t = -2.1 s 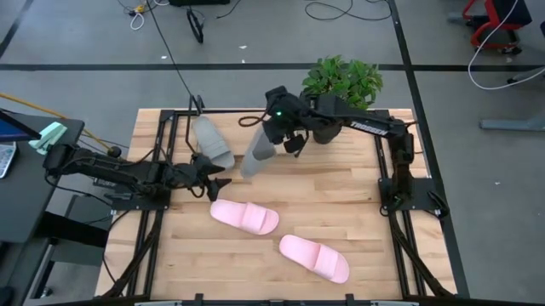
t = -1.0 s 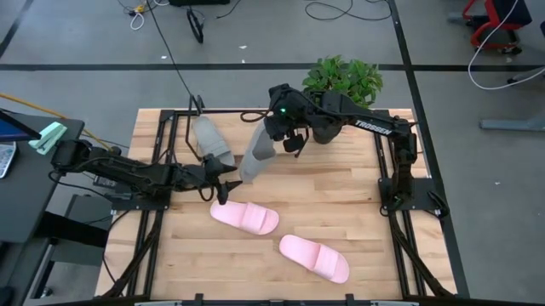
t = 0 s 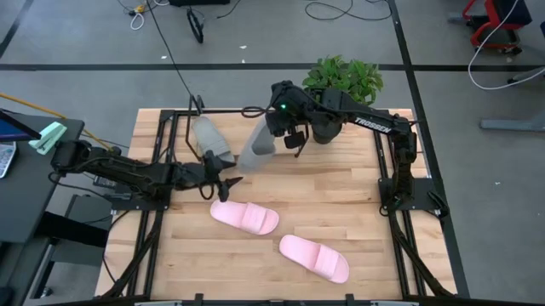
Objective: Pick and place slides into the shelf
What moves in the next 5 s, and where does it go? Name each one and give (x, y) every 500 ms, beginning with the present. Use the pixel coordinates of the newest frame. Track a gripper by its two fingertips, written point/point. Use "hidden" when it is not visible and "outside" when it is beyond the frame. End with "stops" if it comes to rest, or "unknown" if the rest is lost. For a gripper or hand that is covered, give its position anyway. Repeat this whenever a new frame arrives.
gray slide sandal: (259, 145) (256, 145) (254, 145) (254, 144) (255, 142) (241, 130) (238, 126) (237, 125) (235, 124) (237, 123) (239, 121)
robot's left gripper: (237, 164)/(242, 177) (237, 161)/(243, 173) (238, 164)/(241, 169) (238, 163)/(240, 166) (240, 158)/(241, 159) (230, 153)/(230, 153) (230, 151)/(230, 152) (230, 151)/(230, 151) (229, 150)/(229, 150) (231, 149)/(231, 149) (234, 150)/(234, 151)
robot's right gripper: (274, 118)/(274, 116) (270, 120)/(270, 118) (270, 120)/(270, 118) (274, 125)/(269, 112) (279, 127)/(274, 112) (286, 151)/(280, 140) (266, 156)/(264, 153) (243, 181)/(242, 179) (248, 170)/(243, 166) (244, 159)/(237, 155) (242, 154)/(238, 150)

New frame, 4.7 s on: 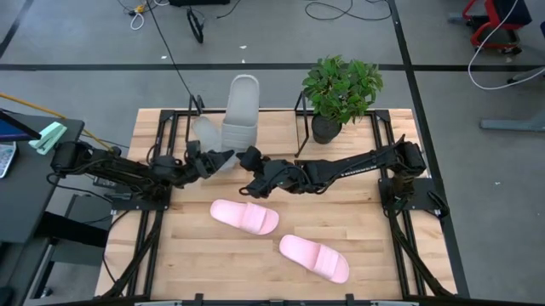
gray slide sandal: (239, 122) (238, 121) (241, 122) (243, 126) (245, 128) (249, 137) (251, 142) (250, 141) (247, 142) (245, 143) (243, 144)
robot's left gripper: (234, 151)/(234, 151) (234, 150)/(234, 151) (235, 150)/(234, 154) (237, 158)/(235, 164) (231, 169)/(228, 175) (226, 205)/(217, 214) (223, 212)/(213, 221) stops
robot's right gripper: (242, 158)/(237, 154) (241, 153)/(238, 150) (240, 152)/(239, 151) (244, 154)/(243, 153) (245, 158)/(244, 157) (251, 163)/(250, 162) (258, 166)/(257, 166) (255, 165)/(254, 165) (251, 167)/(250, 166) (250, 166)/(250, 166) (248, 170)/(247, 169)

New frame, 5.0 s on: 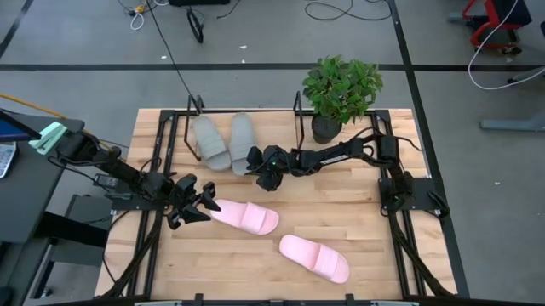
gray slide sandal: (243, 144) (233, 150) (235, 145) stops
robot's right gripper: (248, 170)/(247, 169) (239, 173)/(239, 173) (241, 166)/(240, 165) (241, 167)/(240, 166) (242, 163)/(241, 162) (238, 161)/(238, 160) (240, 162)/(238, 160) (241, 164)/(236, 158) (240, 170)/(236, 163) (249, 181)/(245, 173) (270, 212)/(266, 203)

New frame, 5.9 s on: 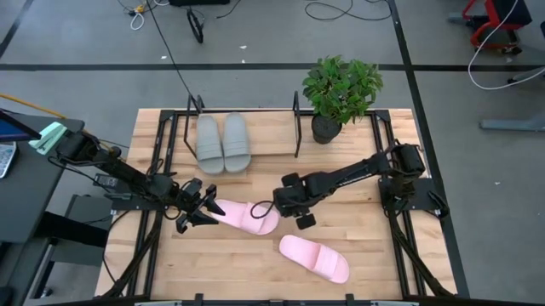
robot's left gripper: (225, 215)/(218, 223) (225, 215)/(219, 223) (225, 216)/(220, 224) (225, 217)/(220, 224) (227, 214)/(221, 221) (229, 207)/(225, 214) stops
robot's right gripper: (293, 210)/(290, 201) (299, 221)/(297, 212) (316, 223)/(317, 213) (336, 240)/(341, 232) (352, 270)/(360, 265) (343, 277)/(351, 273) (334, 269)/(342, 265) (335, 270)/(344, 266) (322, 266)/(336, 263) (326, 271)/(339, 267) (316, 265)/(328, 262)

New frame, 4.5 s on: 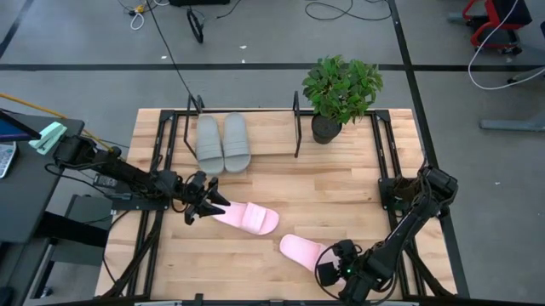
pink slide sandal: (314, 258) (311, 256) (305, 242) (301, 227) (305, 224) (301, 222) (294, 216) (286, 203) (282, 192) (281, 185) (282, 178)
pink slide sandal: (244, 217) (244, 217) (242, 215) (236, 214) stops
robot's left gripper: (230, 205)/(225, 212) (230, 205)/(225, 212) (230, 205)/(225, 212) (230, 205)/(225, 212) (230, 205)/(225, 212) (230, 206)/(225, 212) (232, 211)/(226, 218) (245, 196)/(241, 209) (255, 188)/(253, 202) (267, 186)/(267, 198) (269, 184)/(268, 196)
robot's right gripper: (326, 271)/(339, 267) (316, 265)/(328, 262) (311, 251)/(320, 248) (312, 231)/(317, 230) (315, 229)/(315, 229) (318, 218)/(318, 218) (304, 214)/(304, 214) (298, 204)/(298, 204) (295, 194)/(295, 194) (295, 187)/(295, 186) (297, 177)/(297, 177)

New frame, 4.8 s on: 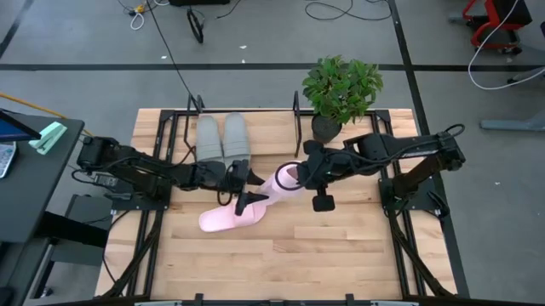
pink slide sandal: (281, 184) (283, 172) (284, 170) (287, 165) (284, 154) (282, 150) (278, 140) (277, 142) (281, 145) (280, 148) (277, 151)
robot's left gripper: (269, 185)/(268, 196) (267, 180)/(269, 192) (267, 176)/(269, 185) (266, 171)/(269, 181) (258, 165)/(263, 175) (239, 165)/(241, 175) (243, 156)/(246, 166) (245, 154)/(248, 164) stops
robot's right gripper: (297, 183)/(297, 182) (298, 173)/(298, 173) (304, 175)/(304, 175) (301, 168)/(301, 168) (300, 156)/(300, 156) (291, 145)/(291, 145) (291, 144)/(291, 144) (295, 147)/(295, 146) (299, 150)/(299, 149) (298, 155)/(298, 155) (296, 159)/(296, 159)

